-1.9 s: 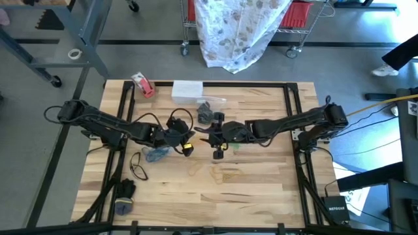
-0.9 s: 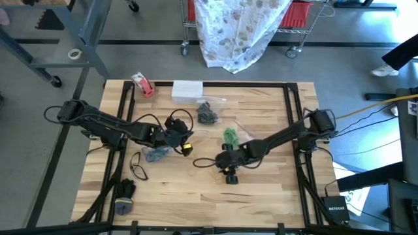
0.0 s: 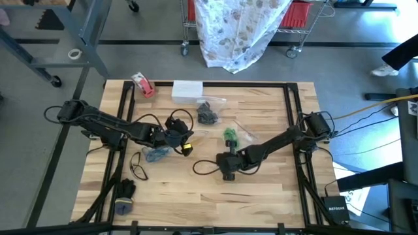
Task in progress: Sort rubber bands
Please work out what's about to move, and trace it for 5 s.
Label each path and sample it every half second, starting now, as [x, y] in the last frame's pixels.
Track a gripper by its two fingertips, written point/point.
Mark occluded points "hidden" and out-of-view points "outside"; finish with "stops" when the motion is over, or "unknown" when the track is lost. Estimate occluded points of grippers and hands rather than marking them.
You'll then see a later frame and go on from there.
robot's right gripper: [221, 160]/[221, 160] [216, 149]/[216, 149] [207, 136]/[207, 136] [199, 122]/[199, 122] [193, 120]/[193, 120] [195, 124]/[195, 124] [196, 127]/[196, 127] [197, 135]/[198, 130] [213, 174]/[214, 168] [212, 174]/[214, 169] [211, 169]/[211, 169]

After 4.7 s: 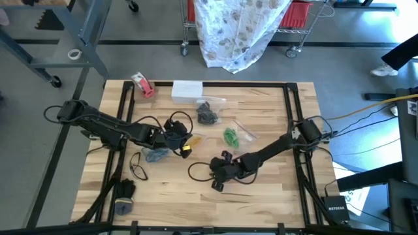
clear zip bag of yellow rubber bands: [193, 140] [193, 141] [192, 147] [191, 150] [191, 151] [191, 151] [189, 148] [183, 142] [178, 136] [180, 141] [184, 147]
yellow rubber band: [194, 141] [193, 142] [192, 148] [191, 151] [191, 151] [191, 151] [188, 149] [183, 143] [179, 136] [181, 141] [184, 148]
yellow rubber band: hidden hidden [199, 159] [193, 149] [192, 144] [192, 147] [190, 147] [185, 141] [179, 136] [181, 141] [185, 147]
yellow rubber band: [195, 168] [195, 168] [195, 168] [195, 168] [195, 168] [195, 168] [195, 168] [195, 168] [195, 168] [196, 163] [197, 157]
robot's left gripper: [192, 135]/[192, 135] [192, 136]/[192, 136] [191, 143]/[191, 143] [192, 145]/[192, 145] [192, 145]/[192, 145] [192, 145]/[192, 145] [189, 142]/[189, 142] [175, 129]/[175, 129] [175, 129]/[175, 129] [175, 130]/[175, 130] [186, 142]/[186, 142]
robot's right gripper: [211, 174]/[213, 169] [211, 166]/[211, 166] [205, 156]/[205, 156] [192, 142]/[192, 142] [189, 136]/[189, 136] [194, 143]/[194, 143] [198, 155]/[199, 148] [200, 162]/[202, 155] [197, 161]/[198, 156] [201, 158]/[201, 158] [197, 150]/[197, 150]

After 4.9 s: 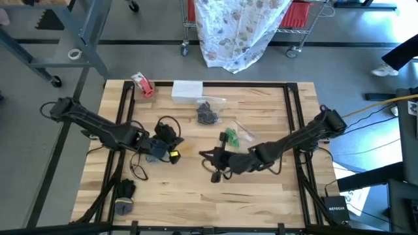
clear zip bag of yellow rubber bands: [184, 147] [186, 149] [188, 150] [189, 152] [190, 153] [190, 153] [190, 154] [189, 154] [193, 155] stops
yellow rubber band: [184, 148] [185, 149] [187, 151] [188, 153] [188, 154] [189, 155] [188, 155] [187, 155] [192, 156] stops
yellow rubber band: [184, 147] [186, 149] [187, 151] [189, 153] [189, 154] [189, 155] [189, 155] [188, 155] [193, 156] stops
yellow rubber band: [197, 157] [194, 155] [190, 152] [188, 150] [189, 152] [191, 154] [189, 155] [187, 155] [193, 155] stops
robot's left gripper: [183, 139]/[183, 140] [192, 145]/[192, 145] [193, 145]/[193, 145] [192, 144]/[192, 144] [191, 147]/[191, 147] stops
robot's right gripper: [200, 152]/[200, 152] [192, 139]/[192, 139] [190, 143]/[190, 143] [193, 150]/[193, 147] [213, 156]/[214, 148] [207, 157]/[208, 148] [186, 155]/[186, 146] [183, 152]/[184, 149] [193, 156]/[193, 155] [207, 158]/[208, 150] [205, 162]/[206, 154]

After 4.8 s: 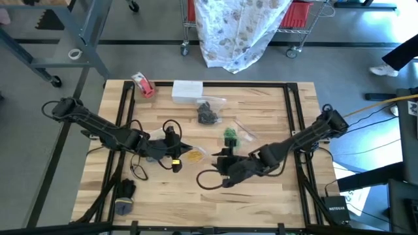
clear zip bag of yellow rubber bands: [194, 155] [193, 158] [193, 161] [196, 162] [201, 162] [204, 161] [204, 161] stops
robot's left gripper: [192, 148]/[192, 148] [192, 152]/[192, 152] [190, 156]/[190, 156] [188, 149]/[189, 157] [195, 153]/[195, 165] [199, 153]/[200, 164] [198, 156]/[199, 167] [199, 158]/[199, 165] [197, 160]/[197, 160] stops
robot's right gripper: [212, 163]/[213, 155] [201, 160]/[201, 152] [201, 156]/[201, 156] [205, 158]/[205, 158] [206, 158]/[206, 158] [206, 158]/[206, 158] [205, 156]/[205, 156] [202, 160]/[204, 153] [216, 168]/[216, 160] [209, 162]/[212, 155] [205, 158]/[205, 157]

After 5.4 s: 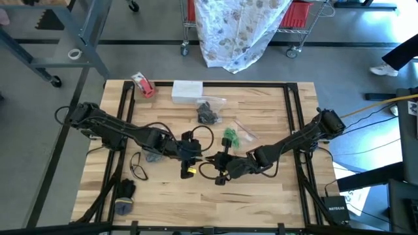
robot's left gripper: [201, 157]/[201, 160] [200, 156]/[200, 157] [200, 157]/[200, 157] [201, 159]/[201, 159] [198, 157]/[198, 159] [196, 155]/[196, 155] [193, 153]/[193, 156] [190, 150]/[190, 154] [190, 154]/[190, 154] [189, 155]/[189, 156] [187, 153]/[187, 153]

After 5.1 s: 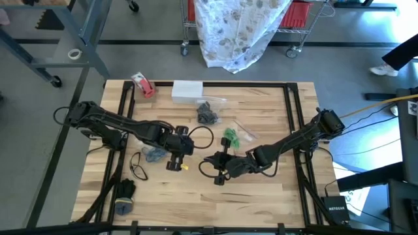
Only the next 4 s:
clear zip bag of yellow rubber bands: [206, 156] [205, 155] [205, 154] [205, 151] [210, 145] [214, 145] stops
yellow rubber band: hidden hidden hidden [202, 154] [206, 149] [210, 149] stops
yellow rubber band: hidden hidden hidden [202, 154] [206, 149] [210, 149] stops
yellow rubber band: hidden hidden hidden [202, 153] [206, 149] [210, 149] stops
robot's left gripper: [188, 152]/[188, 152] [185, 149]/[184, 152] [183, 150]/[183, 150] [177, 148]/[177, 148] [167, 135]/[167, 135] [173, 141]/[173, 141] [175, 120]/[175, 120] [169, 118]/[169, 118] [165, 123]/[165, 123]
robot's right gripper: [205, 158]/[205, 158] [205, 158]/[205, 158] [205, 158]/[205, 158] [208, 153]/[208, 153] [223, 137]/[223, 137] [227, 145]/[229, 137] [237, 124]/[237, 122] [252, 122]/[252, 121] [258, 123]/[258, 122]

